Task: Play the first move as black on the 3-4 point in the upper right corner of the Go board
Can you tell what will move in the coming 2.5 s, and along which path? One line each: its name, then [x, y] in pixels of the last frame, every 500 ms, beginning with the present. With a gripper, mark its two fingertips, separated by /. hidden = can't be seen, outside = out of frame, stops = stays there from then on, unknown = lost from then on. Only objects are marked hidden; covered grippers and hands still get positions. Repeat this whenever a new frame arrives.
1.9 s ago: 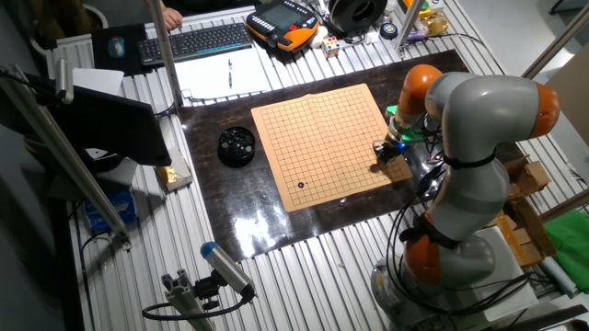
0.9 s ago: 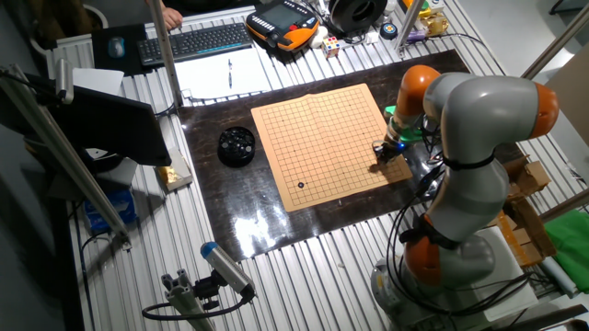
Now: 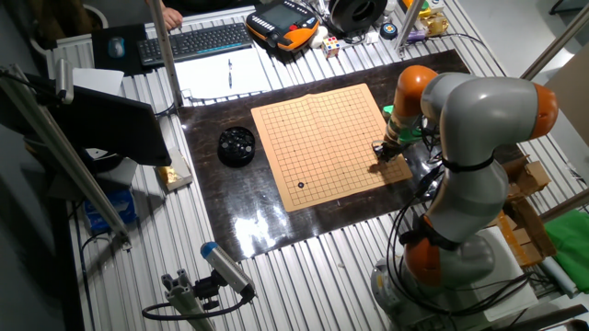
gripper: [378, 161]/[382, 160] [379, 160]/[383, 159] [379, 160]/[383, 159] [379, 156]/[382, 156] [384, 147]/[384, 147] [390, 135]/[390, 135]

